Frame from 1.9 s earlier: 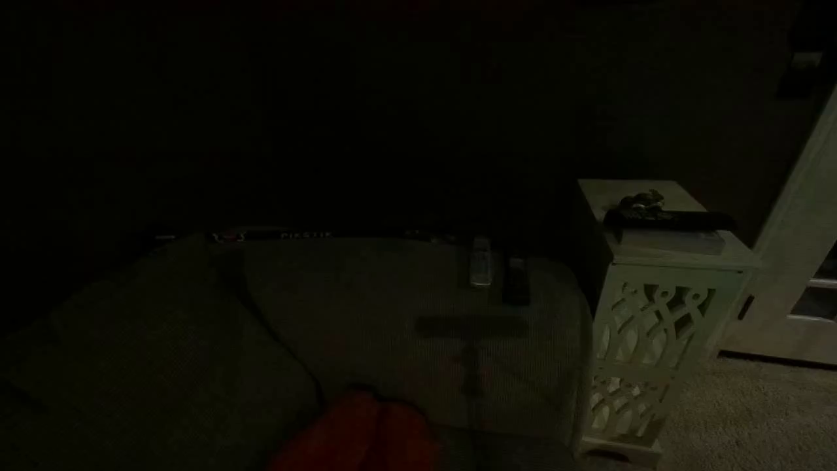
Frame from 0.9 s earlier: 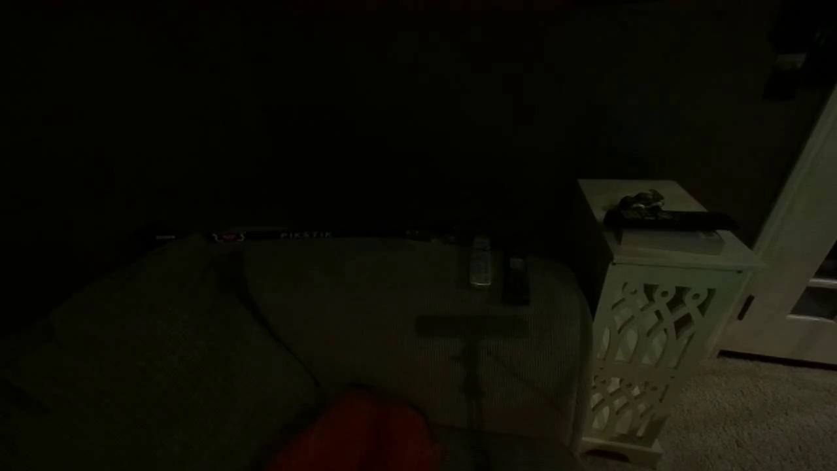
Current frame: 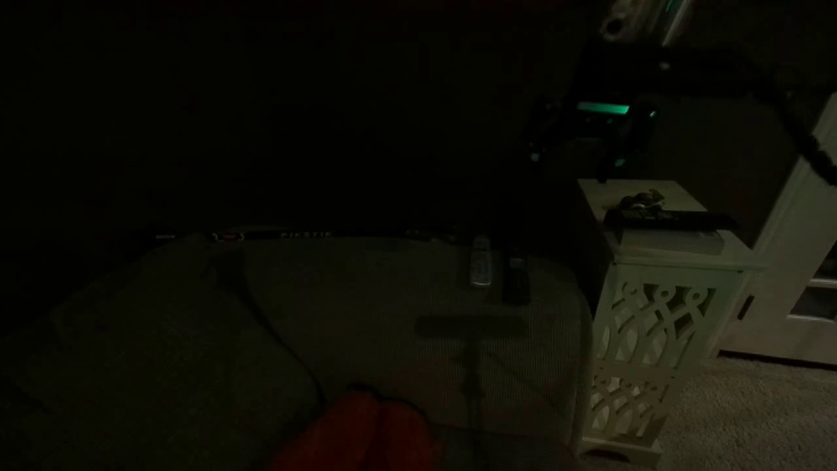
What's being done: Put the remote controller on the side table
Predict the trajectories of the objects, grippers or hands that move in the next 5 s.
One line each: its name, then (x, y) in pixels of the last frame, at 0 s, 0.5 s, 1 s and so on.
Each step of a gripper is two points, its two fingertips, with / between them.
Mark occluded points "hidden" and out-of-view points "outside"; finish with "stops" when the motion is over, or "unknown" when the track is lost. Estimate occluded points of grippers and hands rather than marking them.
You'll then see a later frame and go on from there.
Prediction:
black remote controller: (515, 279) (515, 279) (515, 279) (515, 279) (515, 279) (515, 279) (515, 279) (515, 279) (515, 279) (528, 250) (540, 221)
gripper: (597, 180)/(537, 176) (591, 226)/(538, 229) (579, 246)/(527, 250) (569, 249)/(522, 252) (560, 250)/(514, 249) (541, 270)/(498, 263) (542, 259)/(501, 251) (544, 267)/(504, 260) (532, 275)/(505, 270) (534, 263)/(512, 260) (566, 210)/(540, 209)

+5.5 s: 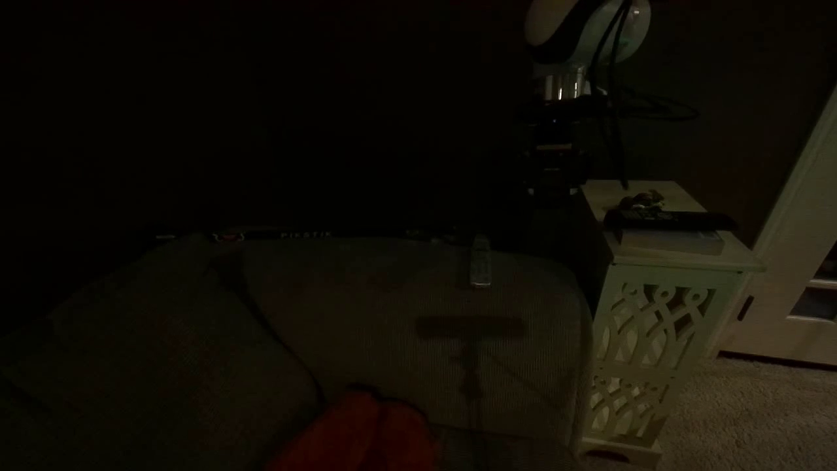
black remote controller: (552, 194) (553, 185) (557, 177) (572, 177) (587, 177) (603, 175) (613, 181) (619, 183) stops
gripper: (567, 207)/(540, 207) (543, 196)/(523, 192) (559, 176)/(545, 169) (554, 178)/(544, 170) (591, 183)/(583, 176) (610, 180)/(606, 173) (612, 187)/(610, 179) (614, 187)/(611, 178) (626, 187)/(623, 179) (626, 189)/(619, 176) (621, 152)/(611, 136)

